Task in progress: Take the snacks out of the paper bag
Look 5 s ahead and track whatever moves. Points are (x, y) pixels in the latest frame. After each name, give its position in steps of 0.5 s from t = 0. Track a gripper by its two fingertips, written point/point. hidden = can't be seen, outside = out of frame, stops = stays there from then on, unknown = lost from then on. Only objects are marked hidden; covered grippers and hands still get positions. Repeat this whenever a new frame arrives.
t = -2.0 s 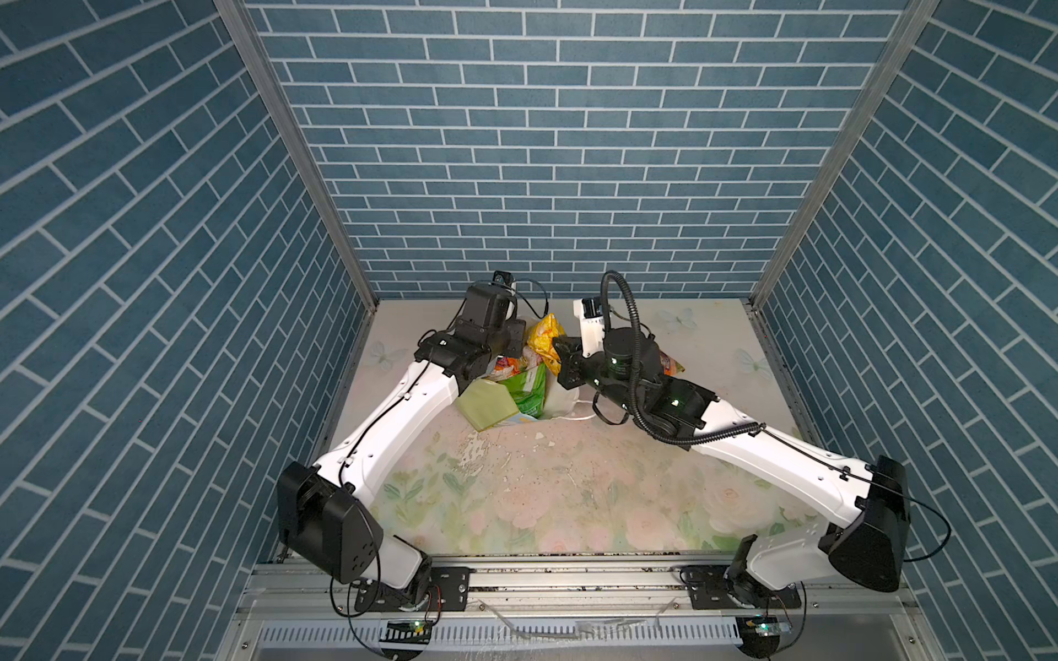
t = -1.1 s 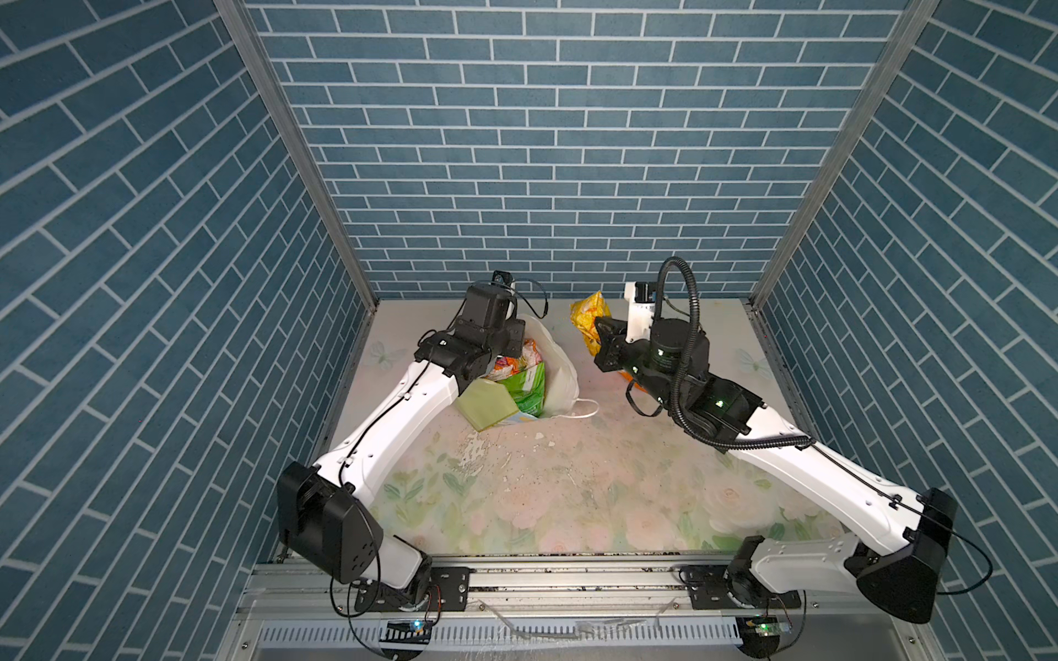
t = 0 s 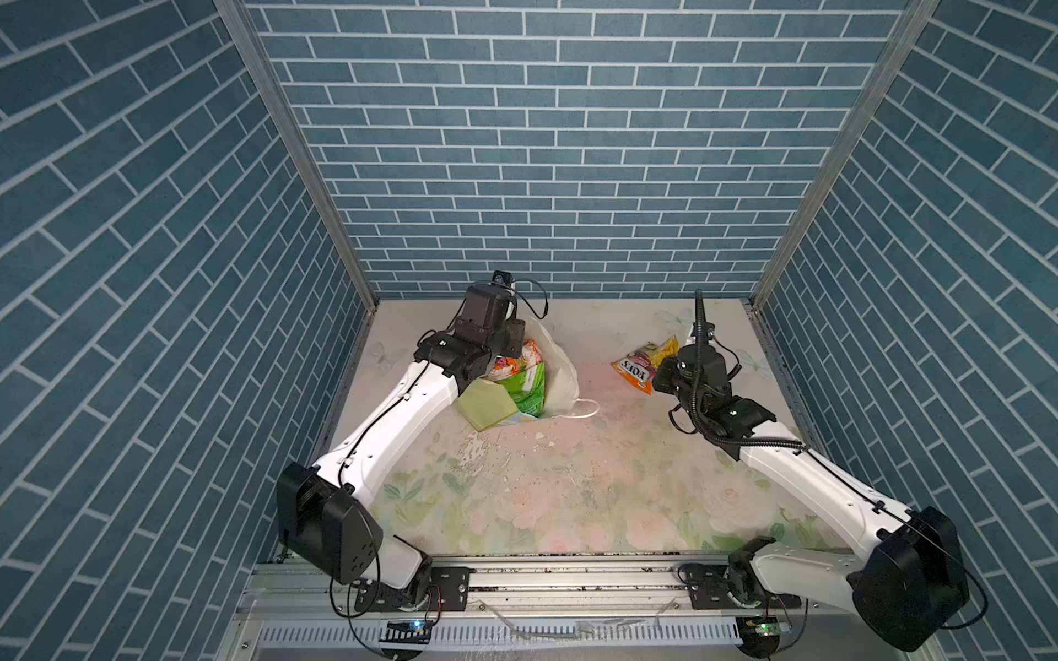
yellow snack packet: (666, 359) (677, 384) (672, 398) (667, 397) (666, 395) (666, 395) hidden hidden hidden hidden hidden
robot's right gripper: (668, 359)/(668, 359) (681, 378)/(682, 378) (672, 389)/(672, 389) (662, 389)/(663, 389) (651, 374)/(672, 382) (652, 366)/(675, 375) (620, 365)/(644, 369) (587, 358)/(619, 355) (564, 359)/(603, 351) (546, 360)/(584, 350) (529, 372)/(562, 357)

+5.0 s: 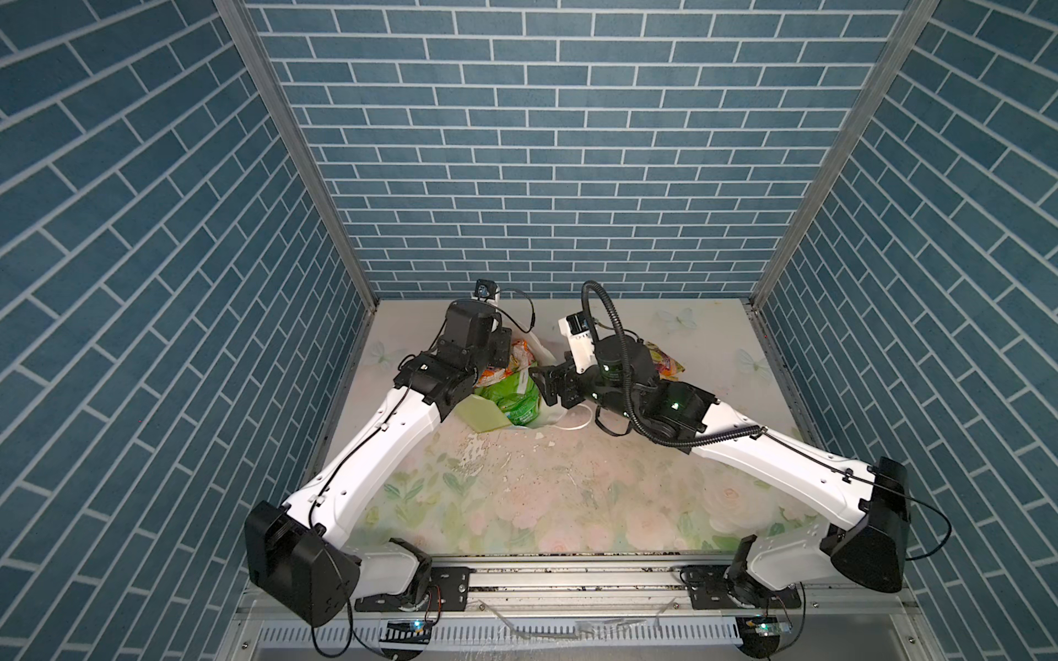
green and white paper bag: (511, 385) (511, 386) (511, 386) (511, 387) (511, 387) (512, 388) (513, 383) (514, 373) (519, 355) (531, 371) (543, 380)
orange Fox's candy packet: (506, 364) (506, 364) (506, 364) (508, 363) (512, 362) (518, 362) (522, 357) (524, 349) (531, 334) (540, 351) (550, 357)
green snack packet: (512, 397) (512, 397) (511, 398) (513, 398) (517, 397) (522, 394) (527, 387) (532, 380) (542, 360) (548, 380) (554, 389)
robot's left gripper: (495, 330)/(497, 330) (495, 330)/(497, 330) (496, 330)/(497, 330) (498, 329)/(499, 329) (506, 327)/(507, 327) (511, 324)/(512, 324) (516, 321)/(517, 321) (513, 305)/(514, 306) (520, 291)/(521, 291) (532, 311)/(533, 312) (546, 318)/(547, 319)
robot's right gripper: (529, 372)/(562, 357) (511, 391)/(533, 375) (514, 392)/(528, 382) (518, 407)/(532, 398) (525, 401)/(538, 395) (530, 392)/(545, 387) (531, 384)/(551, 378) (532, 374)/(554, 368) (538, 377)/(560, 371) stops

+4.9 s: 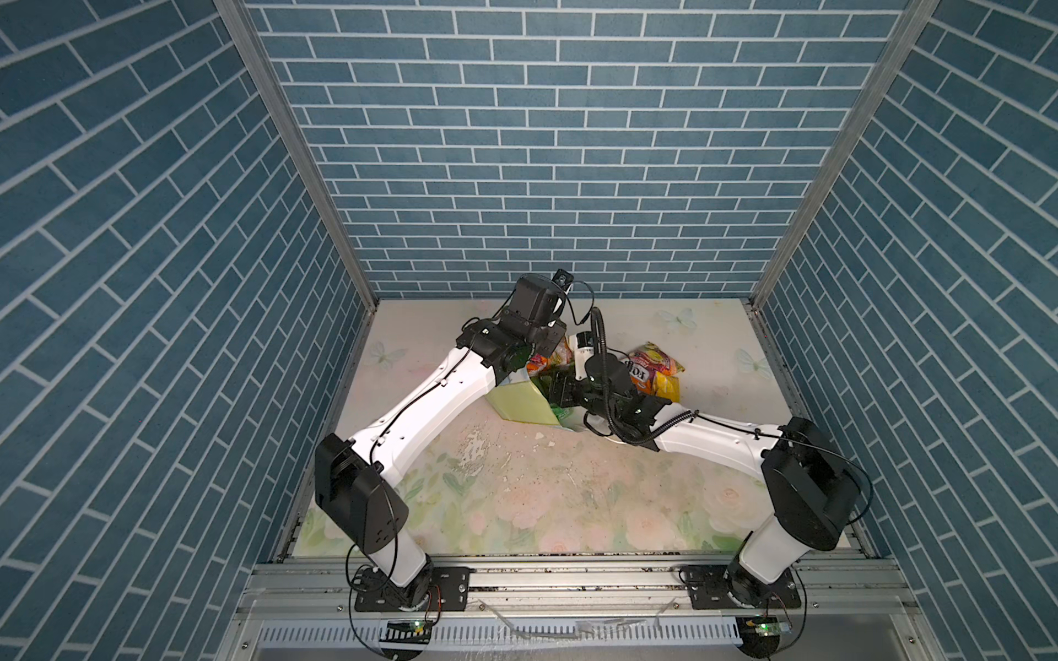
green snack packet: (554, 388) (559, 390) (560, 392) (560, 396) (562, 402) (562, 409) stops
robot's right gripper: (539, 375)/(562, 374) (549, 381)/(572, 378) (553, 383)/(573, 378) (546, 389)/(567, 383) (547, 387)/(573, 381) (548, 374)/(574, 369) (554, 369)/(564, 368) (560, 366)/(563, 365) (554, 356)/(561, 355) (540, 365)/(553, 362) (536, 369)/(544, 368)

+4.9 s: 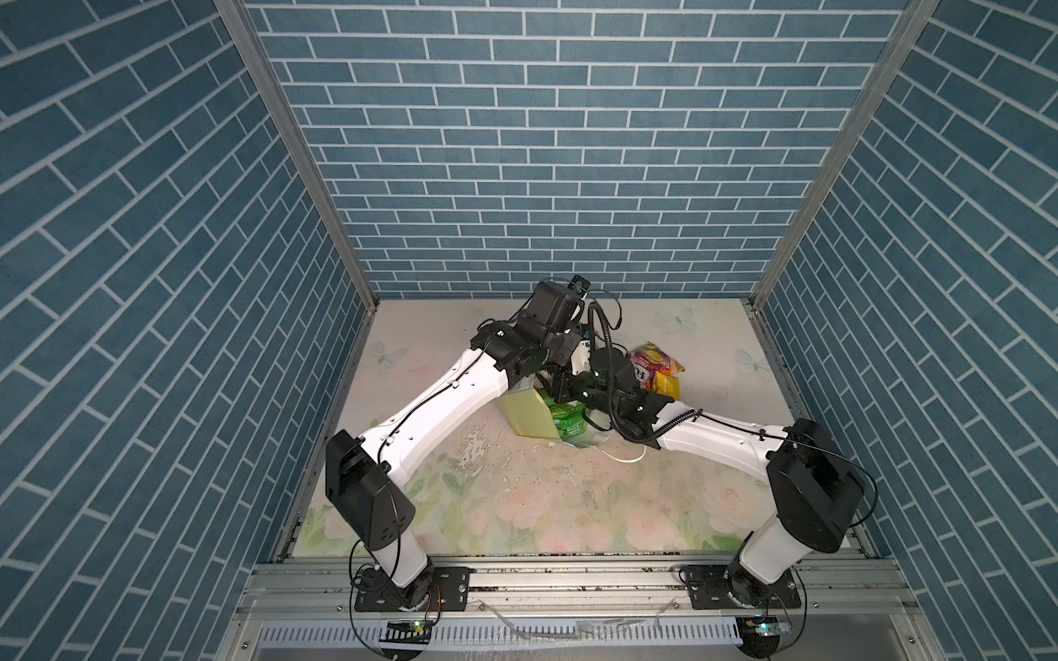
orange Fox's candy packet: hidden hidden hidden (552, 372) (553, 371) (555, 369) (557, 367) (560, 363) (565, 354) (571, 343) (577, 329)
green snack packet: (564, 413) (565, 413) (566, 413) (567, 413) (567, 413) (566, 409) (564, 405) (563, 400) (561, 394) (559, 388) (557, 384)
robot's left gripper: (561, 327)/(562, 327) (561, 327)/(562, 327) (560, 326)/(561, 327) (557, 326)/(558, 326) (556, 325)/(557, 326) (553, 324)/(555, 325) (549, 322)/(550, 323) (546, 322)/(547, 323) (541, 320)/(542, 321) stops
robot's right gripper: (535, 369)/(546, 368) (541, 367)/(543, 367) (545, 365)/(545, 365) (551, 362)/(552, 362) (557, 359)/(557, 359) (561, 356)/(562, 356) (568, 351)/(569, 351) (575, 347)/(576, 347) (577, 343)/(578, 343) (580, 324)/(581, 324) (589, 310)/(589, 310)

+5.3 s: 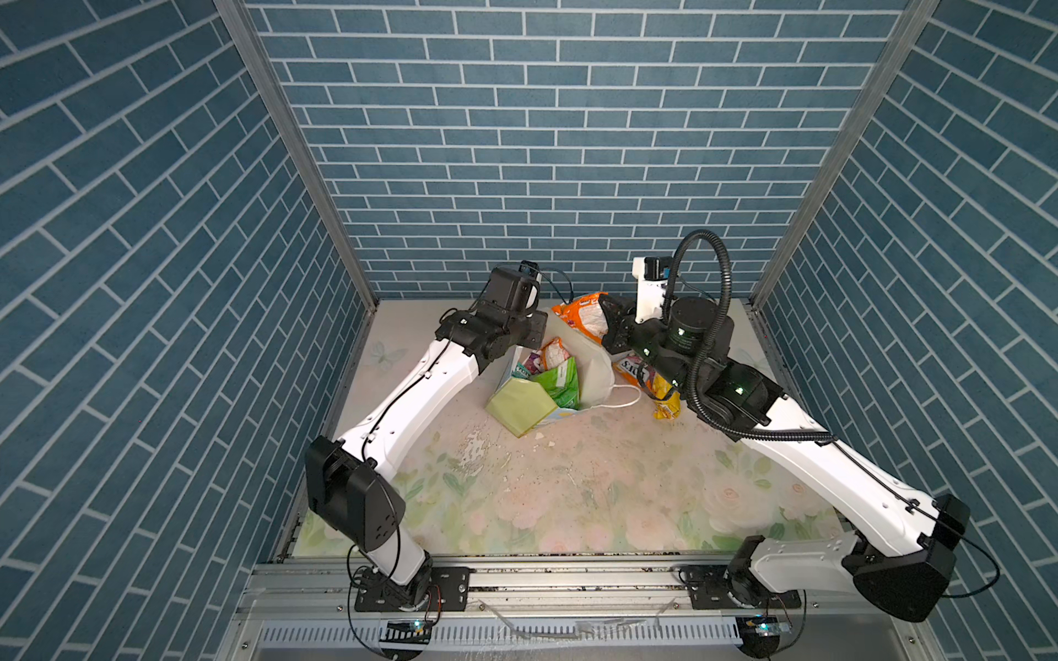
yellow snack packet: (666, 393) (666, 393) (666, 393) (666, 393) (666, 393) (666, 393) (666, 393) (683, 405) (679, 434) (670, 458) (670, 458)
orange Fox's candy packet: (584, 317) (623, 304) (648, 324) (672, 346) (699, 386) (714, 401) (713, 389) (705, 387) (695, 397) (687, 405) (686, 407)
green snack packet: (557, 383) (550, 385) (543, 387) (537, 389) (536, 392) (536, 393) (536, 394) (536, 395) (536, 396) (536, 395) (538, 385)
robot's left gripper: (532, 320)/(533, 320) (524, 323)/(525, 324) (516, 328)/(518, 328) (504, 330)/(505, 330) stops
robot's right gripper: (601, 296)/(601, 296) (641, 282)/(642, 282) (678, 297)/(678, 297) (681, 324)/(682, 325) (709, 358)/(710, 358) (720, 377)/(720, 378) (716, 348)/(716, 348) (696, 362)/(697, 362) (671, 361)/(687, 366) (659, 347)/(682, 353) (655, 355)/(681, 361)

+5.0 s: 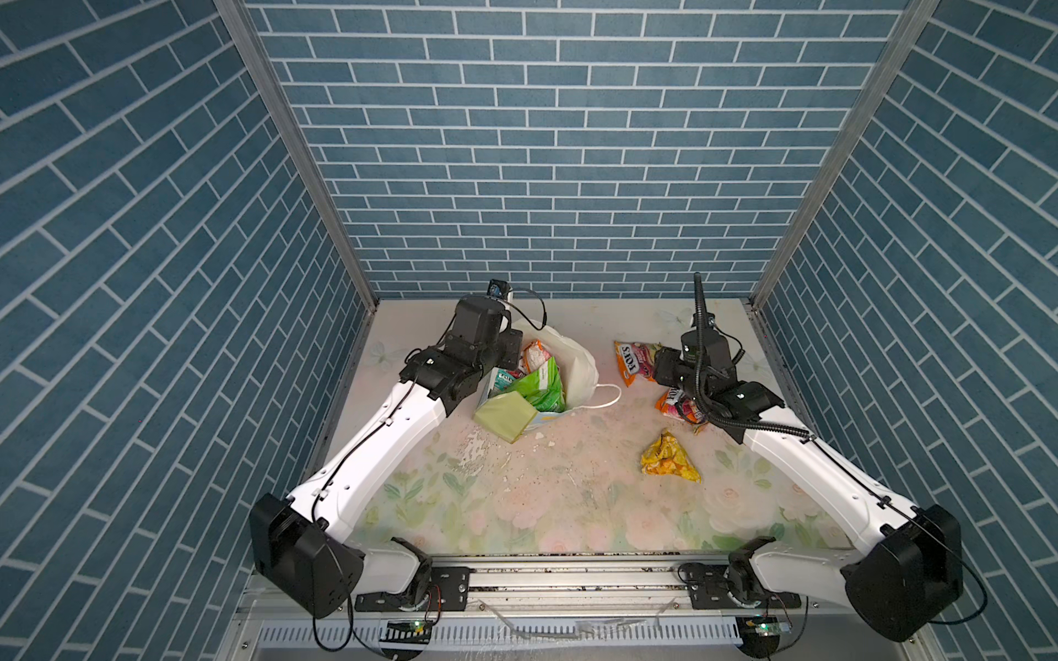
green and white paper bag: (536, 382) (534, 378) (510, 358) (480, 335) (491, 356) (516, 367) (525, 374) (532, 381) (537, 384) stops
green snack packet: (537, 387) (539, 379) (517, 358) (490, 333) (506, 350) (526, 371) (536, 377) (541, 382) (547, 382) stops
robot's left gripper: (508, 333)/(509, 333) (504, 331)/(506, 331) (488, 318)/(490, 318) (458, 276)/(460, 276) (513, 308)/(514, 309) (539, 320)/(540, 320) (551, 326)/(552, 327) (554, 327)/(555, 328) (558, 330)/(560, 330) stops
robot's right gripper: (656, 354)/(680, 360) (647, 372)/(685, 380) (642, 367)/(678, 373) (642, 375)/(678, 381) (629, 379)/(661, 384) (584, 393)/(608, 393) (561, 405)/(581, 403) (553, 403)/(571, 402) (546, 401)/(564, 400) (542, 401)/(562, 401) (537, 399)/(557, 400)

